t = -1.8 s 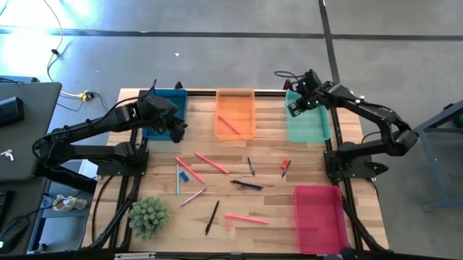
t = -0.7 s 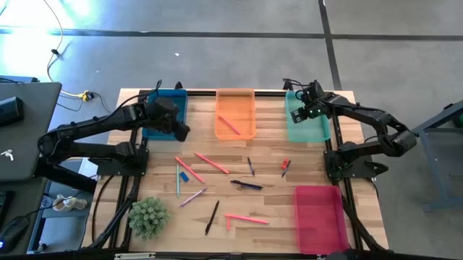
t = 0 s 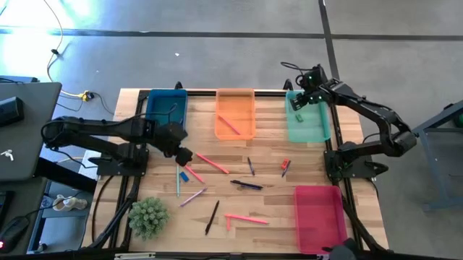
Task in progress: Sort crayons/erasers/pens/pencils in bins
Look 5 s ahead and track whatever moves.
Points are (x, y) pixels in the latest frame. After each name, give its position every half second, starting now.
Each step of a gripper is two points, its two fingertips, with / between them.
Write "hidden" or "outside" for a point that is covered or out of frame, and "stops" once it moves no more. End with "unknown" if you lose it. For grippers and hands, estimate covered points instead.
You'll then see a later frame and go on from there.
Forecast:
robot's left gripper: (186, 156)/(192, 161) (187, 174)/(191, 179) (191, 187)/(193, 195) (191, 189)/(196, 197) (188, 194)/(194, 202) (185, 196)/(190, 203) (185, 200)/(187, 204) (187, 202)/(188, 203) (202, 210)/(202, 212) (230, 204)/(230, 205) (253, 189)/(253, 190)
robot's right gripper: (296, 99)/(302, 97) (290, 104)/(295, 102) (277, 125)/(283, 122) (276, 129)/(281, 125) (277, 129)/(282, 125) (277, 128)/(282, 124) (277, 128)/(282, 124) (278, 129)/(282, 125) (278, 134)/(281, 128) (285, 147)/(286, 141) (282, 163)/(280, 155)

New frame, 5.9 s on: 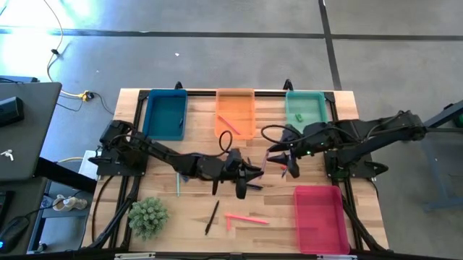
lilac pencil: (264, 164) (264, 164) (264, 163) (274, 163) (290, 179) (306, 194) (313, 205) (315, 213) (311, 221) (307, 223) (306, 223)
robot's left gripper: (263, 172)/(263, 173) (263, 170)/(264, 171) (263, 168)/(264, 171) (260, 165)/(263, 173) (257, 162)/(259, 168) (238, 149)/(241, 155) (226, 155)/(229, 161) (223, 157)/(226, 163) (202, 154)/(205, 159) (186, 146)/(190, 151) (185, 146)/(188, 152)
robot's right gripper: (267, 160)/(267, 152) (262, 160)/(262, 156) (263, 160)/(264, 158) (274, 162)/(274, 161) (296, 167)/(297, 166) (307, 192)/(307, 191) (309, 210)/(309, 209) (311, 214)/(311, 214) (311, 216)/(313, 213) (305, 215)/(307, 212) (296, 192)/(298, 188)

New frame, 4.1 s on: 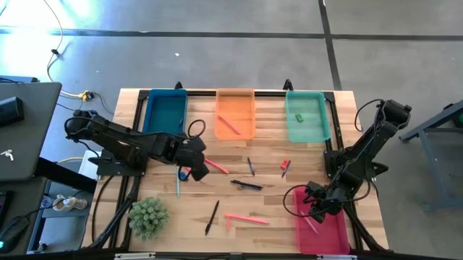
robot's left gripper: (199, 153)/(202, 158) (183, 144)/(187, 149) (185, 149)/(188, 154) (203, 157)/(204, 163) (204, 153)/(206, 159) (198, 144)/(201, 149) (194, 132)/(197, 137) (193, 127)/(196, 132) stops
robot's right gripper: (311, 216)/(313, 213) (303, 212)/(305, 209) (294, 187)/(297, 183) (287, 167)/(290, 164) (284, 153)/(288, 149) (286, 148)/(291, 146) (284, 158)/(290, 159) (282, 169)/(289, 170) (283, 172)/(290, 172) (287, 172)/(290, 172) (290, 173)/(290, 173)

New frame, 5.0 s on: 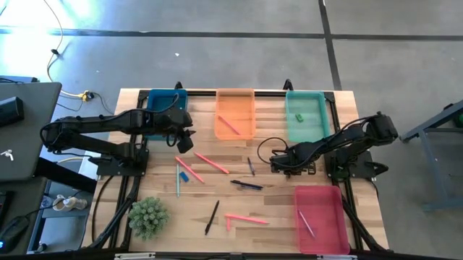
dark blue crayon: hidden hidden hidden hidden (259, 150) (249, 141) (247, 138) (245, 135) (242, 134) stops
robot's left gripper: (193, 126)/(195, 132) (193, 126)/(195, 132) (194, 124)/(197, 130) (198, 122)/(200, 127) (200, 122)/(203, 127) (205, 120)/(208, 128) (223, 124)/(223, 132) (238, 126)/(237, 133) (241, 126)/(241, 133) stops
robot's right gripper: (290, 173)/(290, 173) (293, 172)/(293, 172) (290, 171)/(290, 171) (275, 166)/(276, 166) (258, 156)/(258, 156) (247, 142)/(247, 142) (245, 137)/(245, 137) (245, 136)/(245, 136) (240, 139)/(240, 139) stops

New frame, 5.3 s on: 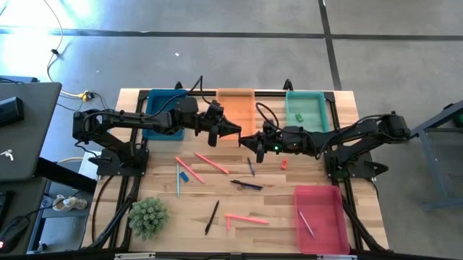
dark blue crayon: (239, 136) (232, 132) hidden hidden hidden hidden hidden hidden (179, 123) stops
robot's left gripper: (241, 129)/(241, 130) (234, 125)/(234, 126) (201, 108)/(202, 109) (173, 105)/(174, 105) (170, 111)/(171, 112) (170, 113)/(171, 113) (173, 112)/(176, 113) (172, 108)/(177, 111) (181, 94)/(186, 98) (180, 99)/(185, 103) (181, 98)/(185, 102)
robot's right gripper: (238, 140)/(239, 139) (238, 143)/(241, 138) (241, 146)/(243, 142) (241, 144)/(244, 140) (241, 144)/(244, 140) (241, 144)/(244, 140) (242, 145)/(245, 141) (243, 145)/(246, 141) (261, 141)/(266, 137) (274, 157)/(282, 157) (282, 163)/(289, 165)

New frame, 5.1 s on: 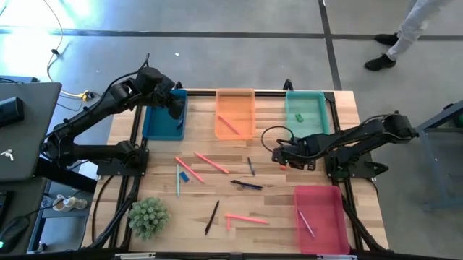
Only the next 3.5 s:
red eraser: (284, 165) (284, 165) (285, 165) (285, 165) hidden hidden hidden (305, 123)
robot's left gripper: (181, 98)/(185, 102) (181, 98)/(185, 102) (181, 98)/(185, 102) (181, 98)/(185, 102) (181, 98)/(185, 102) (181, 98)/(185, 102) (184, 105)/(188, 109) (191, 116)/(194, 121)
robot's right gripper: (281, 163)/(289, 165) (280, 164)/(288, 165) (284, 166)/(288, 166) (284, 165)/(287, 165) (280, 148)/(283, 148) (296, 122)/(299, 122) (302, 116)/(305, 116) (303, 124)/(305, 124)

